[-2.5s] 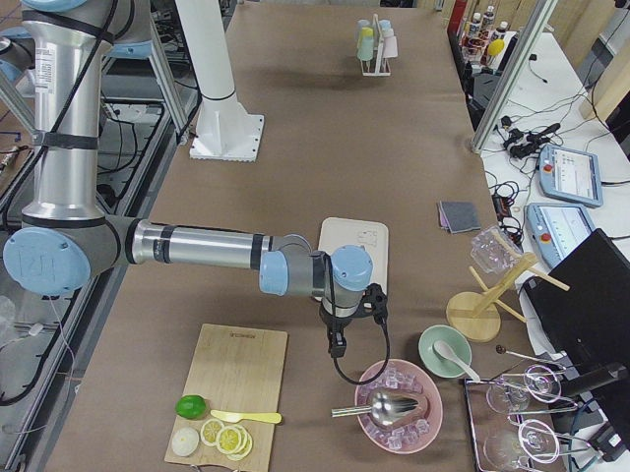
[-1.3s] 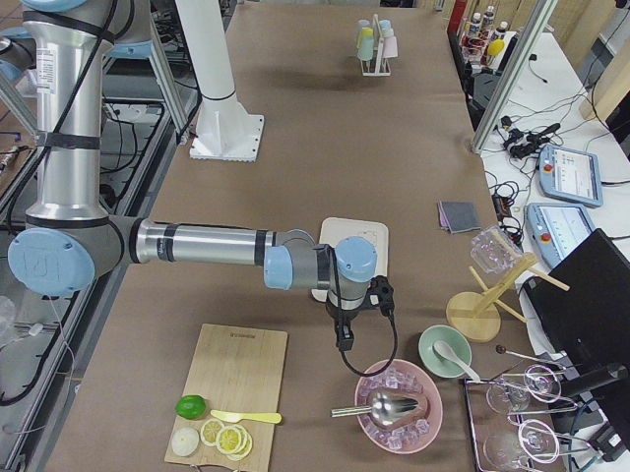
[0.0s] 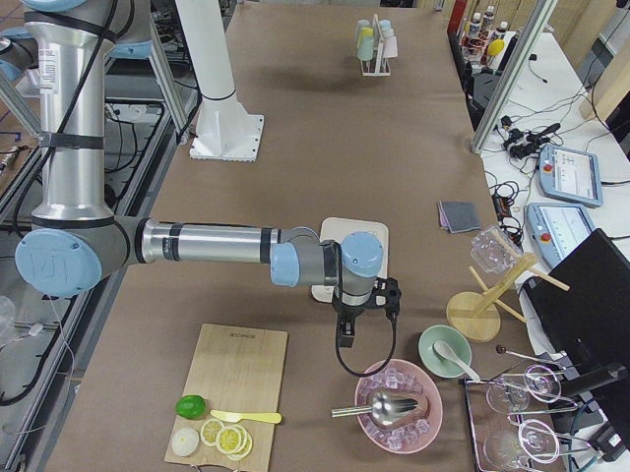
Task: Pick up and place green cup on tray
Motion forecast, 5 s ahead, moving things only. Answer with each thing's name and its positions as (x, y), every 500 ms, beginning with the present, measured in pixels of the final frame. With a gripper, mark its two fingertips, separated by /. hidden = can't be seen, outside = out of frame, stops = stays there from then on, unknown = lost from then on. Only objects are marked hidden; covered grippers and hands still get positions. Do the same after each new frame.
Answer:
cream rectangular tray: (351, 262) (351, 262) (351, 262) (351, 262) (351, 262) (351, 262) (351, 262) (355, 244) (360, 222) (364, 201) (357, 178)
robot's left gripper: outside/(342, 0) outside/(345, 2) outside/(348, 6) (354, 8)/(344, 15) (353, 13)/(340, 23) (355, 11)/(341, 23) (367, 17)/(349, 27) (378, 18)/(360, 23) (377, 32)/(360, 30) (373, 46)/(357, 40) (373, 51)/(357, 44)
robot's right gripper: (344, 308)/(344, 341) (343, 309)/(343, 342) (348, 296)/(349, 327) (356, 283)/(357, 312) (355, 287)/(354, 312) (353, 289)/(350, 312) (354, 296)/(352, 317) (353, 304)/(353, 310) (356, 295)/(356, 297) (369, 242)/(369, 244) (363, 189)/(363, 191)

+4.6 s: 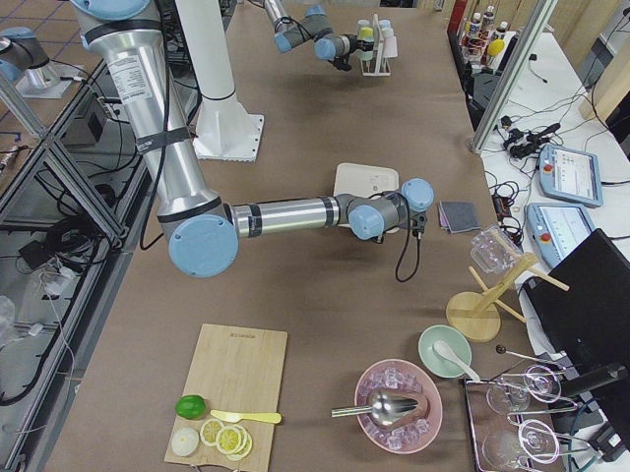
cream rectangular tray: (365, 197) (355, 173) (345, 149) (340, 136) stops
green cup: (365, 48) (365, 48) (365, 48) (365, 48) (365, 48) (366, 47) (368, 46) (368, 40) (367, 31) (365, 23) (370, 21)
robot's left gripper: (373, 47)/(357, 41) (373, 52)/(358, 46) (373, 57)/(358, 50) (373, 59)/(358, 52) (374, 60)/(359, 53) (373, 60)/(361, 54) (373, 59)/(363, 54) (374, 56)/(364, 52) (373, 47)/(363, 43) (371, 36)/(361, 32) (375, 33)/(364, 30)
robot's right gripper: (369, 229)/(369, 230) (360, 182)/(360, 184) (349, 165)/(350, 166) (346, 158)/(346, 159) (346, 157)/(346, 158) (346, 160)/(346, 161) (353, 162)/(353, 174) (373, 191)/(372, 213) (368, 250)/(368, 275) (348, 297)/(349, 328) (343, 319)/(344, 353)

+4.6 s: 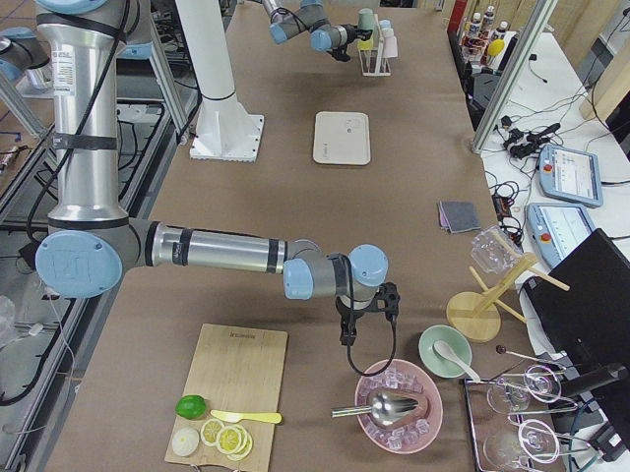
green cup: (365, 21) (371, 21) (377, 22) (376, 39) (373, 61) (361, 81) (352, 98) (348, 109) (348, 113) (349, 118) (349, 122)
robot's left gripper: (371, 35)/(361, 31) (377, 32)/(366, 30) (384, 34)/(374, 37) (387, 40)/(377, 49) (381, 60)/(371, 71) (369, 84)/(356, 94) (359, 104)/(345, 110) (355, 113)/(341, 117) (355, 116)/(342, 119) (357, 120)/(344, 123) (357, 126)/(344, 129)
robot's right gripper: (344, 306)/(345, 337) (344, 320)/(345, 354) (341, 313)/(340, 347) stops

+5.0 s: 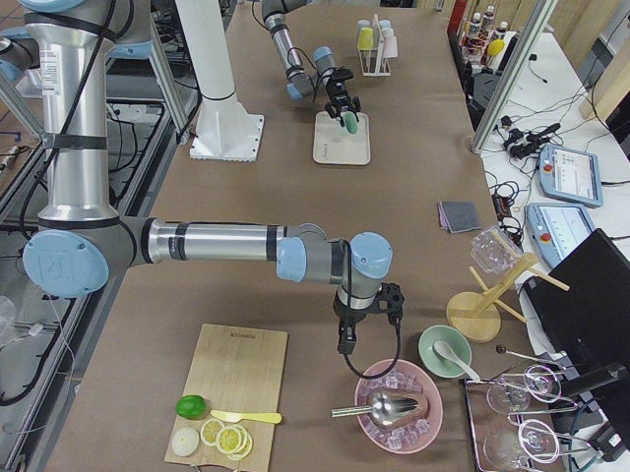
robot's left gripper: (357, 126)/(344, 129) (356, 126)/(343, 129) (354, 125)/(341, 127) (354, 125)/(340, 128) (356, 122)/(337, 126) (356, 120)/(336, 124) (366, 117)/(347, 123) (384, 111)/(367, 122) (398, 91)/(383, 107) (403, 78)/(390, 95) (402, 64)/(390, 78)
robot's right gripper: (342, 315)/(342, 348) (342, 314)/(343, 348) (342, 314)/(343, 347) (342, 314)/(343, 347) (342, 314)/(343, 347) (343, 313)/(344, 346) (354, 304)/(356, 337) (356, 300)/(359, 333) (356, 301)/(358, 334) stops

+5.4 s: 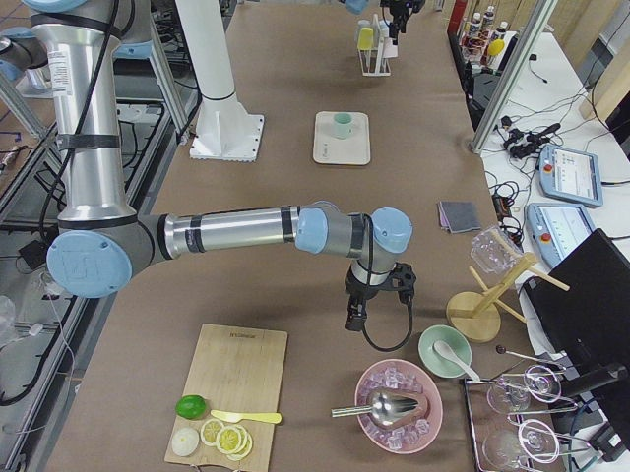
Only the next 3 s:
robot's left gripper: (402, 38)/(394, 49) (392, 9)/(389, 17) outside/(367, 6) outside/(349, 3) stops

